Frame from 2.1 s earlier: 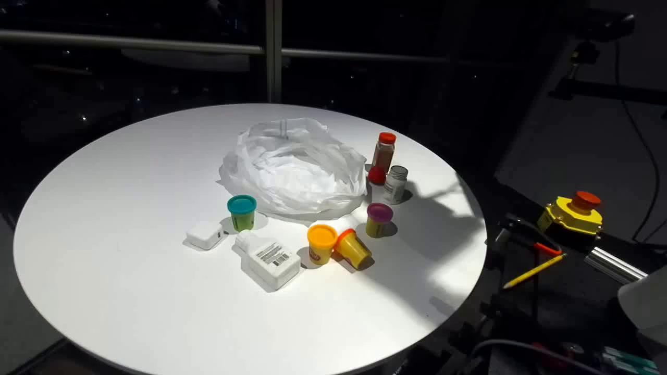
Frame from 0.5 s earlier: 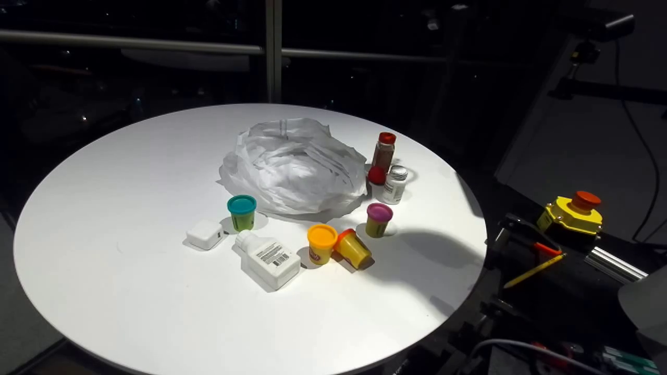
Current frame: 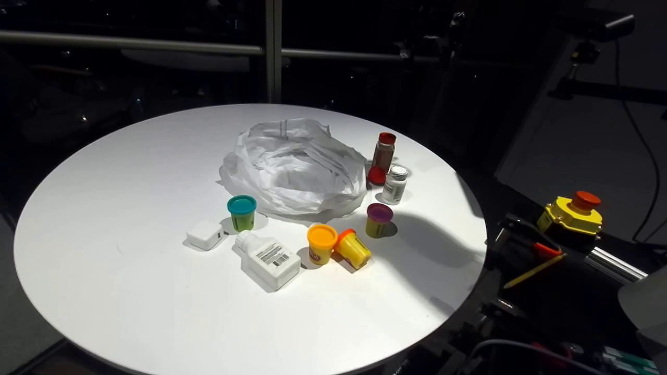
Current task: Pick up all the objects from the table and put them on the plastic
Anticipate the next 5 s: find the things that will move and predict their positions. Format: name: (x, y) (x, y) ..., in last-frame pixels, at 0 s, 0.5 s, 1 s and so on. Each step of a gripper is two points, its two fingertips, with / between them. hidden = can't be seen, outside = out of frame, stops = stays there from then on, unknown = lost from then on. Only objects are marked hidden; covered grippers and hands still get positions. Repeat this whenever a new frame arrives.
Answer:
spice jar with red cap: (384, 153) (384, 153) (384, 153) (384, 153) (384, 150) (384, 130) (374, 112) (336, 127) (321, 149) (318, 155) (318, 155)
gripper: (442, 72)/(410, 72) (440, 74)/(408, 75) (426, 106)/(394, 105) (411, 135)/(379, 131) (402, 145)/(379, 143) (399, 138)/(382, 136) (389, 95)/(369, 95) (344, 108)/(324, 110) (332, 146)/(314, 148) (333, 131)/(304, 134) (388, 99)/(351, 111)

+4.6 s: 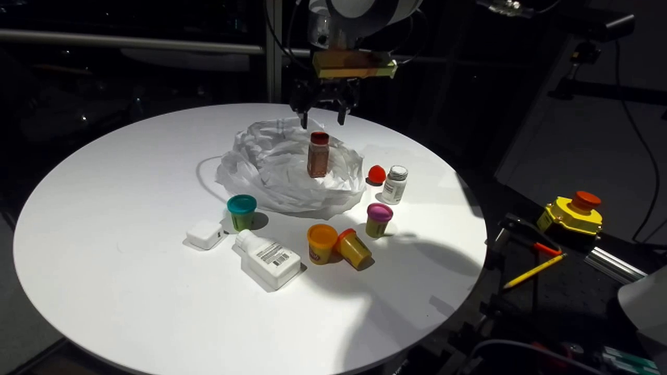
small white pill bottle: (395, 184) (395, 184) (395, 184) (395, 184) (396, 183) (396, 180) (393, 165) (375, 147) (352, 154) (337, 166) (332, 171)
gripper: (339, 123)/(306, 127) (401, 102)/(365, 117) (430, 136)/(405, 149) (425, 156)/(405, 165) (409, 165)/(387, 174) (403, 179)/(390, 184) (408, 160)/(393, 165) (378, 126)/(361, 132) (362, 149)/(345, 152) (346, 161)/(329, 163) (341, 167)/(319, 171)

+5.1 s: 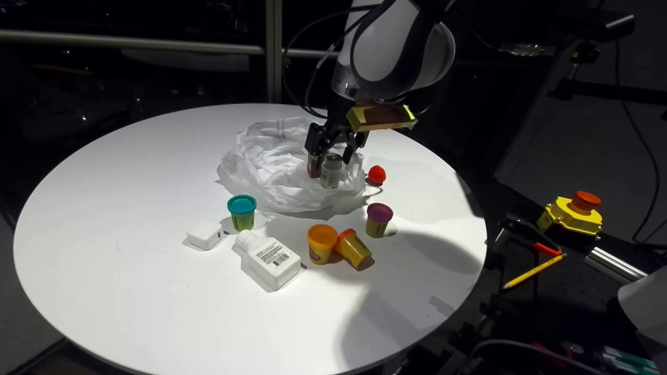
red toy strawberry: (377, 175) (377, 175) (377, 175) (377, 175) (377, 175) (377, 175) (377, 175) (378, 174) (384, 164) (386, 141) (342, 138)
gripper: (343, 163)/(316, 168) (413, 136)/(389, 156) (423, 133)/(408, 154) (403, 167)/(386, 181) (386, 166)/(365, 176) (383, 173)/(361, 181) (386, 171)/(363, 178) (390, 177)/(370, 184) (385, 170)/(372, 175) (393, 141)/(378, 147) (346, 139)/(329, 146)

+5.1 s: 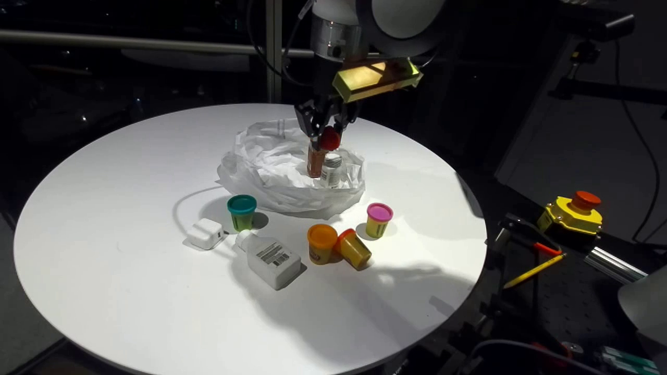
red toy strawberry: (329, 139) (314, 158) (300, 186) (305, 185) stops
play-dough tub with pink lid: (378, 220) (378, 220) (378, 220) (378, 220) (378, 220) (378, 220) (379, 220) (384, 216) (374, 186) (348, 159) (320, 159)
gripper: (335, 141)/(317, 148) (320, 161)/(303, 166) (333, 151)/(303, 162) (397, 132)/(366, 146) (412, 160)/(386, 174) (395, 192)/(370, 205) (393, 207)/(369, 221) (387, 214)/(373, 222) (391, 187)/(374, 196) (348, 137)/(329, 142) (317, 141)/(298, 144)

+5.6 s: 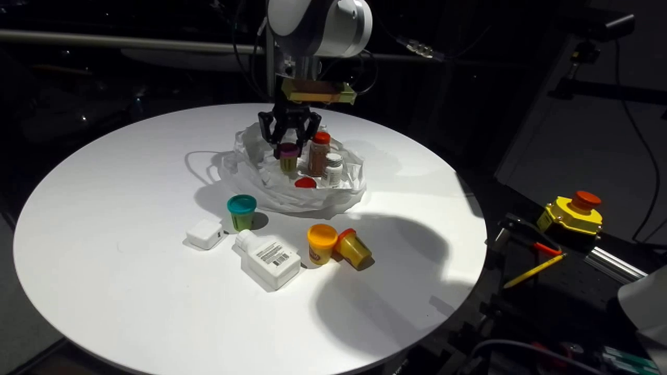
gripper: (297, 156)/(279, 158) (296, 156)/(268, 159) (288, 131)/(249, 132) (340, 155)/(302, 164) (368, 189)/(339, 208) (371, 202)/(344, 224) (366, 200)/(339, 223) (349, 207)/(323, 237) (340, 210)/(316, 242) (338, 221)/(317, 252) (330, 231)/(318, 250)

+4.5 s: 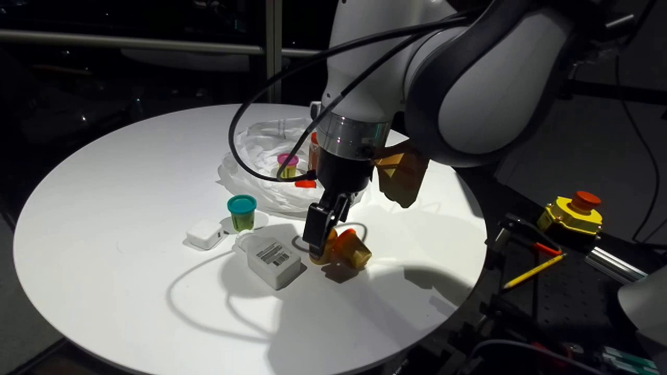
play-dough tub with light orange lid: (322, 244) (322, 241) (314, 197) (288, 129) (282, 154) (273, 173) (275, 176) stops
gripper: (339, 221)/(317, 252) (331, 231)/(318, 250) (321, 185)/(305, 202) (297, 112)/(276, 124) (292, 150)/(273, 161) (283, 166)/(263, 176) (286, 169)/(266, 176) (294, 144)/(256, 159) (327, 168)/(287, 195) (352, 199)/(318, 223) (352, 229)/(322, 254)

